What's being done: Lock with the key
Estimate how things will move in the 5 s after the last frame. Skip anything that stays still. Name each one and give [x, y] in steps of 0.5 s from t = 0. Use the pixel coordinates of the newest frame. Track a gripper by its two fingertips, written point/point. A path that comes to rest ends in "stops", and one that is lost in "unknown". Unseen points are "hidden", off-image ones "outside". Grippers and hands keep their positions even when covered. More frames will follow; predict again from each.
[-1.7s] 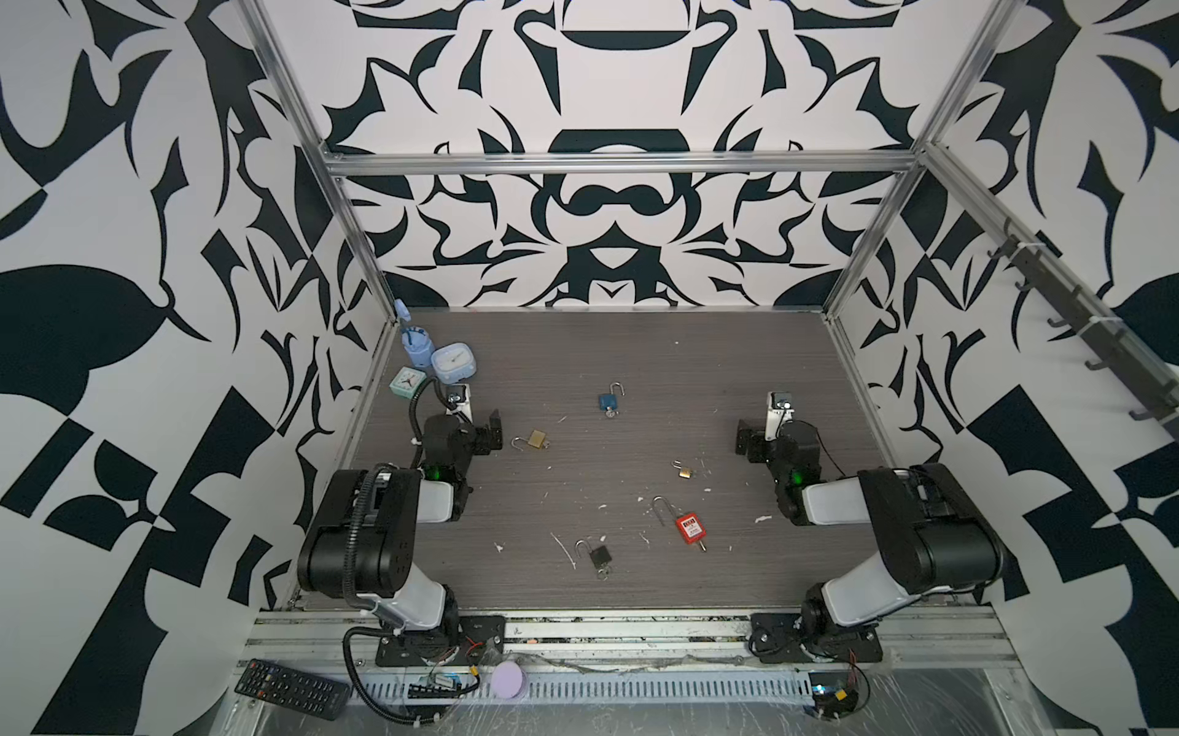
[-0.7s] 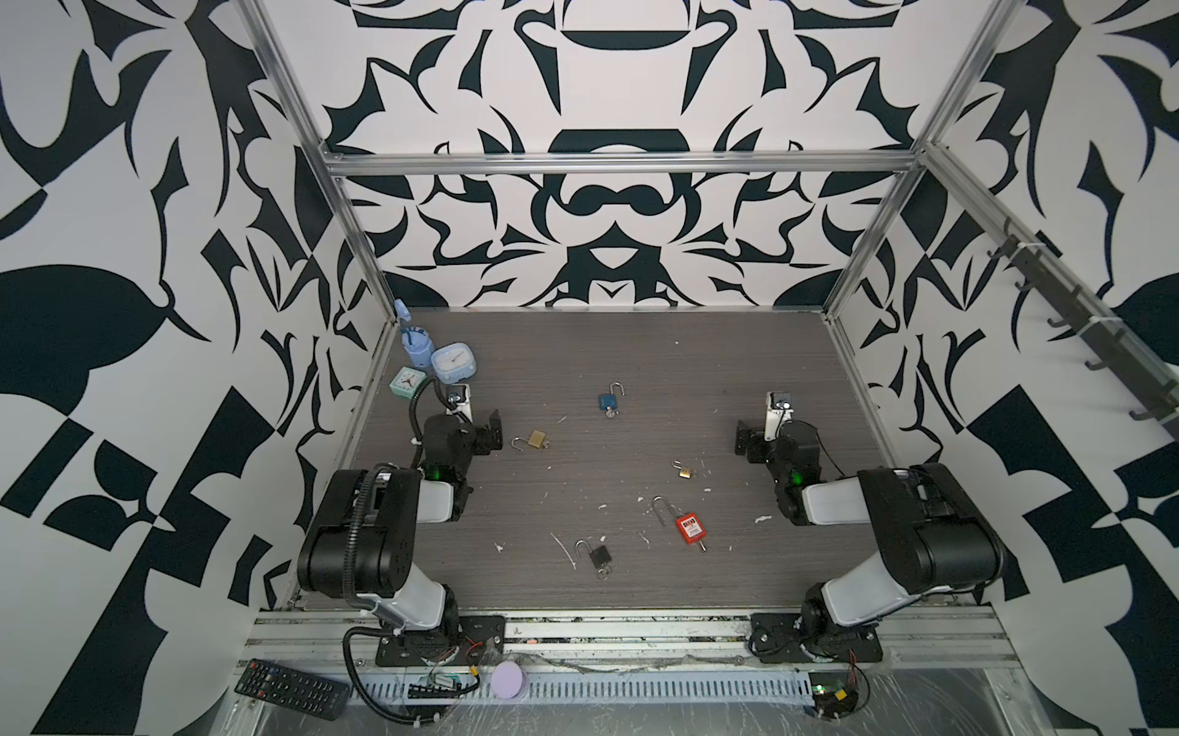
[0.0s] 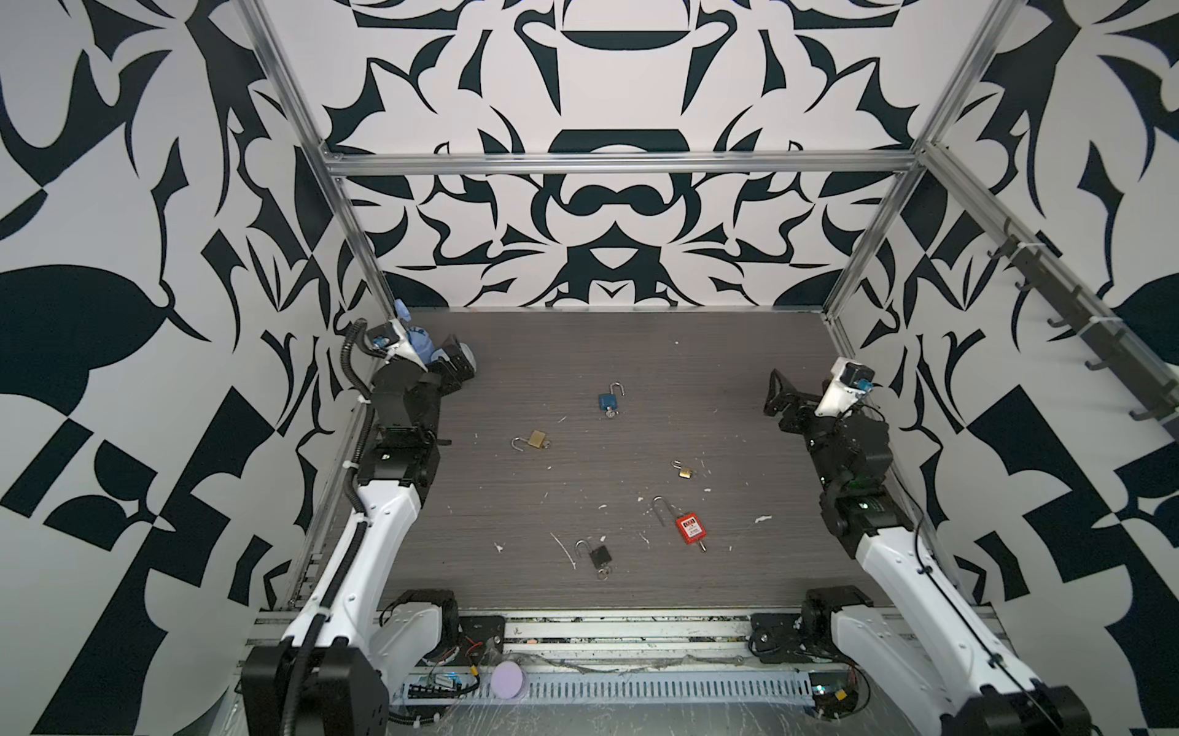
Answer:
blue padlock: [610, 399] [610, 399] [610, 399] hidden hidden hidden hidden hidden hidden hidden [606, 434]
robot's left gripper: [406, 359]/[455, 340] [490, 367]/[538, 352] [552, 421]/[600, 417] [571, 421]/[617, 420] [579, 409]/[620, 407] [585, 399]/[622, 397] [585, 405]/[616, 405] [590, 404]/[616, 404] [597, 402]/[614, 403] [596, 401]/[612, 404] [597, 383]/[612, 393]
robot's right gripper: [774, 373]/[822, 382] [704, 398]/[746, 393] [627, 483]/[660, 445] [626, 483]/[661, 448] [626, 476]/[664, 446] [627, 481]/[665, 454] [625, 482]/[664, 455] [623, 480]/[662, 454] [624, 480]/[663, 452] [633, 444]/[677, 421] [687, 389]/[731, 383]

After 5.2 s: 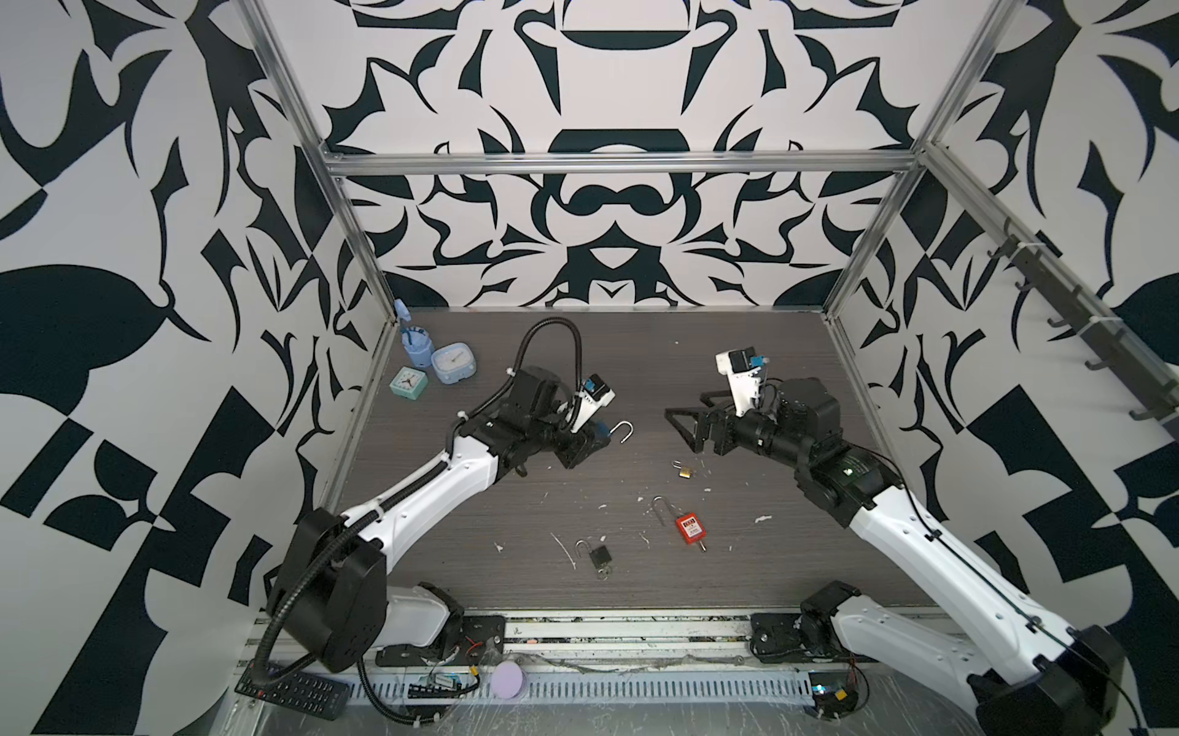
blue padlock: [606, 434] [613, 438] [620, 441] [621, 440] [612, 432] [613, 435] [625, 438] [633, 436] stops
robot's left gripper: [596, 423]/[607, 437] [608, 435]/[615, 454] [614, 435]/[620, 454] [615, 434]/[621, 453] [606, 425]/[615, 444] [607, 429]/[612, 450] [616, 427]/[620, 447] [623, 426]/[627, 446] [626, 428]/[631, 449] stops
robot's right gripper: [669, 409]/[702, 395] [637, 448]/[658, 428] [634, 454]/[652, 434] [641, 442]/[663, 423] [658, 419]/[693, 406] [670, 398]/[702, 427] [654, 418]/[671, 450] [642, 427]/[651, 444] [646, 435]/[647, 437] [644, 428]/[646, 429] [646, 426]/[648, 426]

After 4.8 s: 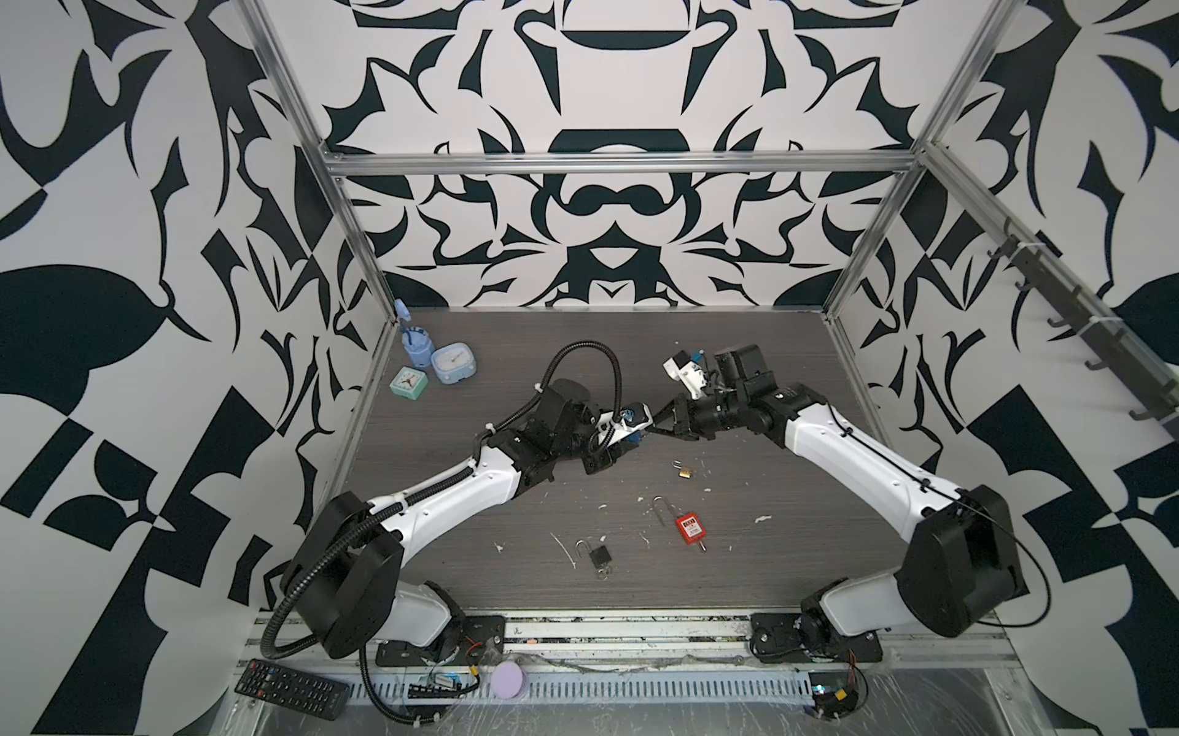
blue padlock: [634, 431] [633, 430] [632, 429] [631, 429] [629, 429] [623, 432] [620, 434] [617, 431] [617, 429] [608, 408] [573, 344]
robot's left gripper: [630, 426]/[636, 446] [633, 426]/[640, 446] [633, 425]/[639, 445] [629, 419]/[635, 439] [628, 421]/[634, 441] [622, 425]/[629, 444] [617, 430]/[624, 449] [615, 426]/[623, 444] [617, 421]/[626, 440] [608, 403]/[621, 419] [571, 344]/[589, 343]
robot's right gripper: [645, 427]/[646, 427] [646, 427]/[648, 427] [645, 428]/[646, 428] [640, 424]/[641, 424] [635, 427]/[636, 427] [627, 431]/[628, 431] [619, 437]/[621, 437] [618, 433]/[619, 433] [622, 423]/[626, 423] [644, 395]/[662, 386] [660, 408]/[680, 392]

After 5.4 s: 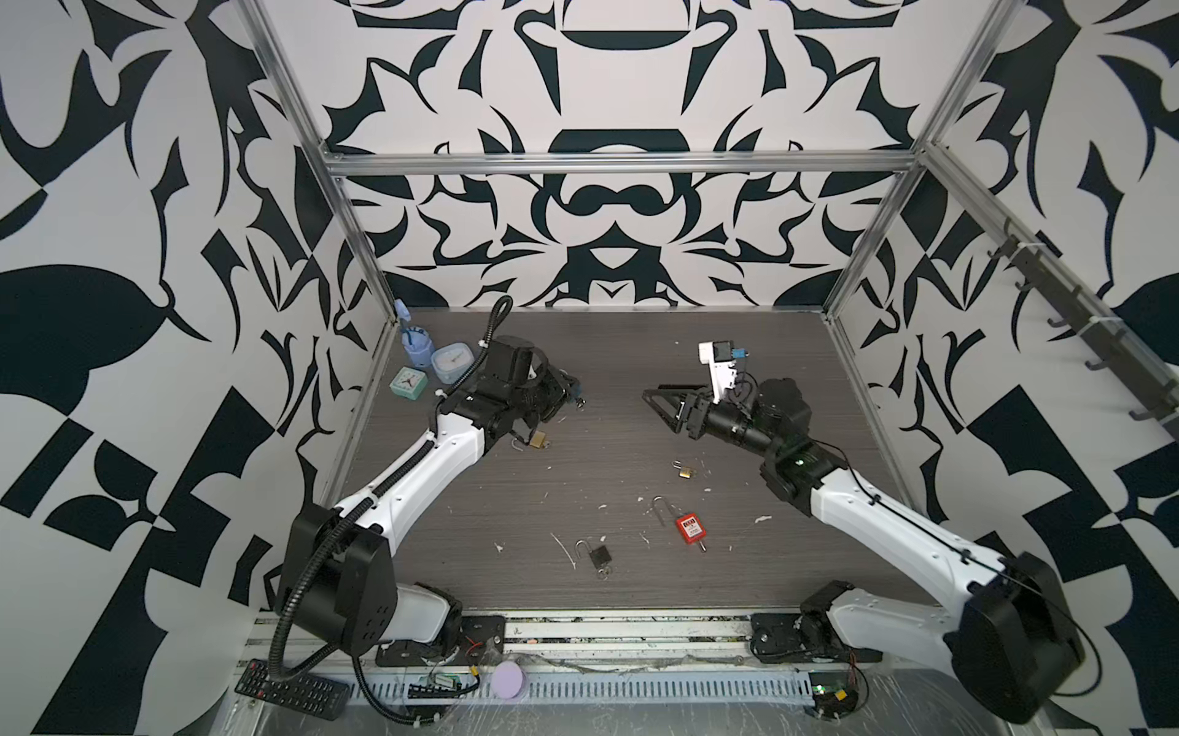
robot's right gripper: [646, 394]/[660, 389] [609, 393]/[616, 394] [594, 408]/[602, 407] [589, 407]/[595, 407] [585, 411]/[589, 411] [585, 407]/[591, 406] [584, 401]/[589, 400] [584, 403]/[591, 401] stops

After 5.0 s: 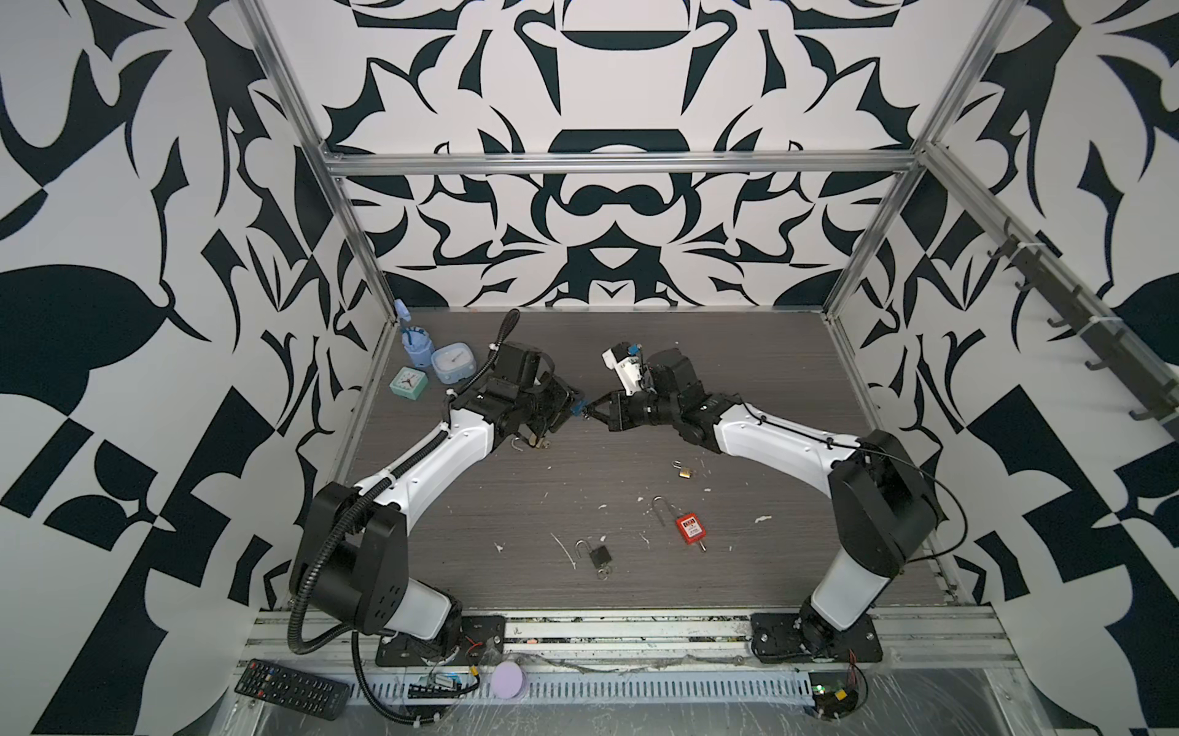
blue padlock: [573, 403] [554, 392] hidden hidden hidden [593, 416] stops
small silver key: [586, 410] [607, 435] [637, 427] [654, 429] [655, 429] [656, 429] [658, 431] [635, 411] [613, 418] stops
robot's left gripper: [571, 409]/[581, 394] [532, 386]/[542, 371] [569, 381]/[586, 374] [582, 409]/[599, 407] [586, 415]/[603, 414] [587, 419]/[604, 419] [577, 406]/[608, 406] [496, 386]/[544, 377] [479, 412]/[531, 400] [486, 411]/[537, 399] [490, 409]/[541, 397]
robot's right gripper: [586, 410]/[587, 410] [609, 447]/[609, 447] [639, 426]/[639, 426] [658, 432]/[658, 432] [658, 434]/[659, 434] [660, 433]/[660, 433] [661, 432]/[662, 432] [633, 408]/[633, 409] [615, 416]/[615, 417] stops

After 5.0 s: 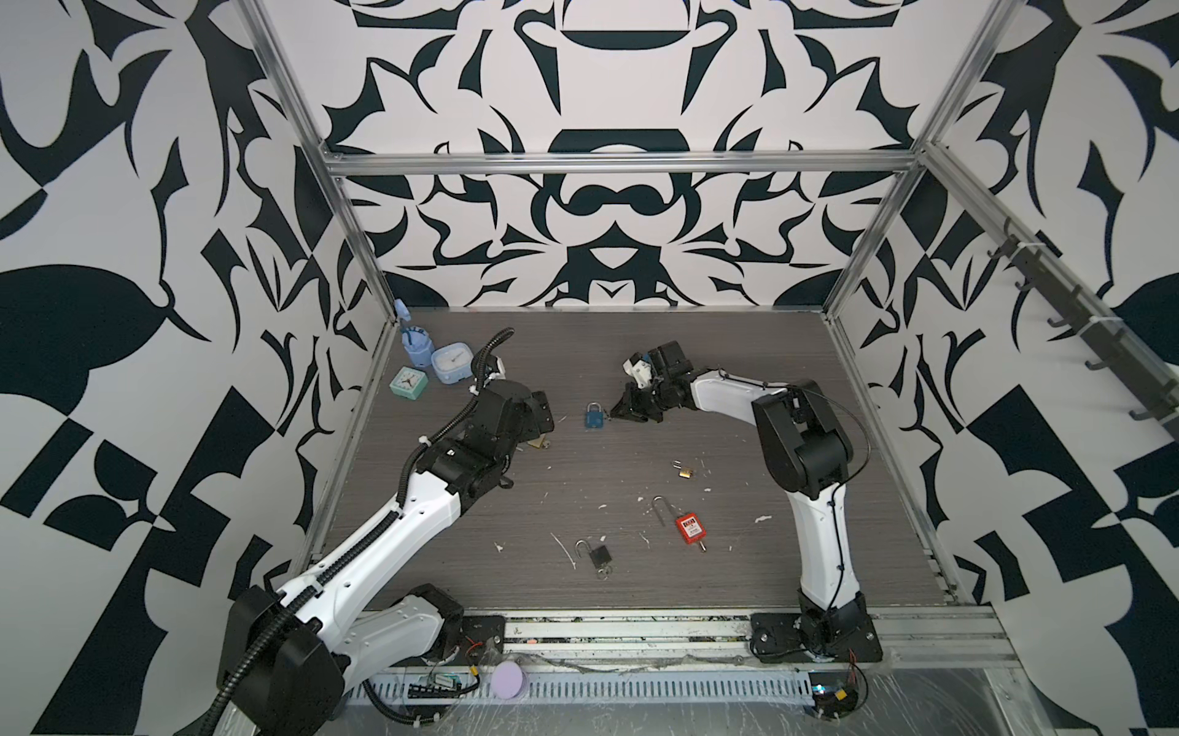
robot's left gripper: [490, 409]/[541, 397] [490, 409]/[541, 397] [479, 413]/[530, 397] [459, 466]/[505, 435] [493, 488]/[525, 452] [521, 462]/[547, 431] [529, 454]/[550, 427] [531, 453]/[548, 431] [531, 452]/[544, 433] [536, 449]/[545, 437] [540, 406]/[556, 402]
robot's right gripper: [611, 414]/[611, 414] [609, 414]/[614, 415] [614, 386]/[629, 387] [646, 423]/[678, 414] [654, 443]/[680, 432] [609, 524]/[623, 482] [598, 525]/[610, 479] [593, 526]/[605, 480] [593, 526]/[605, 480] [594, 515]/[609, 469] [632, 410]/[670, 385]

